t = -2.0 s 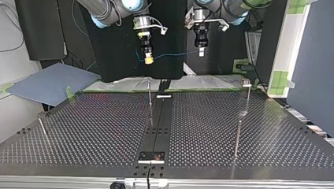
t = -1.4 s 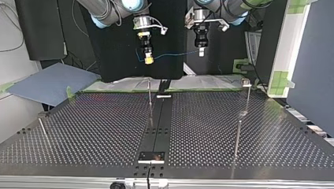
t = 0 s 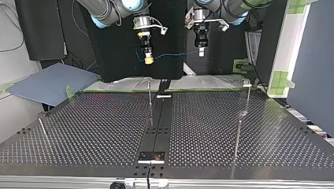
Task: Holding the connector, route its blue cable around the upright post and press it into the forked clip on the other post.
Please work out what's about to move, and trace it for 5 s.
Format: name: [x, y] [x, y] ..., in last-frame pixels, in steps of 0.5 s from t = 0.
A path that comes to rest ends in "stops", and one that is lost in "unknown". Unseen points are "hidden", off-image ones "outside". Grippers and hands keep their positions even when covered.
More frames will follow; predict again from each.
robot's right gripper: [149, 60] [149, 60] [149, 60] [149, 60] [149, 60] [149, 60] [149, 60] [149, 60] [149, 60] [149, 60] [150, 50]

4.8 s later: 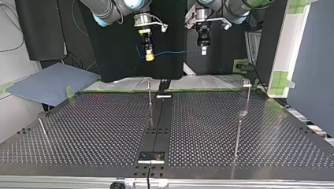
blue cable with connector: [190, 51] [191, 50] [192, 50] [193, 56] [195, 67] [201, 77] [212, 85] [222, 93] [228, 111] [235, 128] [241, 145]
robot's left gripper: [204, 53] [204, 51] [207, 53] [212, 52] [212, 61] [219, 71] [232, 84] [254, 98] [275, 117] [282, 138] [287, 151]
robot's right gripper: [150, 56] [150, 49] [149, 53] [146, 58] [149, 66] [149, 76] [153, 86] [160, 94] [163, 106] [164, 119] [162, 135]

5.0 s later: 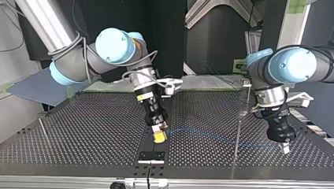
blue cable with connector: [241, 145] [237, 150] [234, 148] [231, 145] [228, 145] [226, 144] [224, 143] [223, 139] [221, 135] [220, 132] [215, 127]
robot's left gripper: [287, 151] [282, 150] [276, 148] [267, 146] [261, 146] [257, 143] [252, 141] [246, 138] stops
robot's right gripper: [162, 135] [160, 141] [158, 138] [156, 139] [157, 137] [161, 130] [164, 118] [162, 108] [155, 102] [149, 93] [140, 80]

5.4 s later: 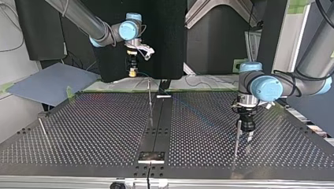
blue cable with connector: [211, 123] [207, 120] [203, 118] [199, 115] [199, 107] [198, 105] [199, 105] [202, 106] [204, 106] stops
robot's left gripper: [246, 136] [246, 136] [246, 136] [245, 136] [245, 136] [245, 136] [245, 136] [245, 136] [244, 136] [242, 135] [245, 127]
robot's right gripper: [133, 72] [125, 58] [122, 57] [118, 60] [123, 55] [125, 46] [125, 47] [122, 47] [123, 56] [121, 65] [117, 73]

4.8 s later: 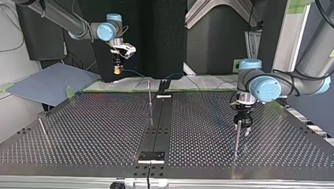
blue cable with connector: [206, 105] [205, 102] [204, 101] [204, 99] [205, 99] [206, 98] stops
robot's left gripper: [243, 131] [244, 122] [245, 124] [274, 122] [288, 120] [292, 115] [282, 112] [276, 113] [270, 103] [265, 94] [263, 93]
robot's right gripper: [119, 70] [113, 79] [111, 82] [109, 77] [111, 71] [118, 64] [121, 64] stops

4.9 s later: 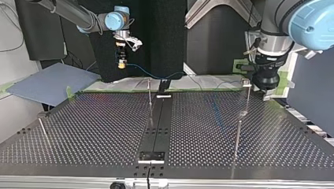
robot's left gripper: [263, 93] [261, 93] [252, 92] [235, 86] [225, 102] [217, 112] [220, 119] [219, 124] [219, 124] [217, 114] [223, 114]
robot's right gripper: [123, 64] [123, 64] [123, 64] [124, 65] [126, 64] [128, 64] [129, 63] stops

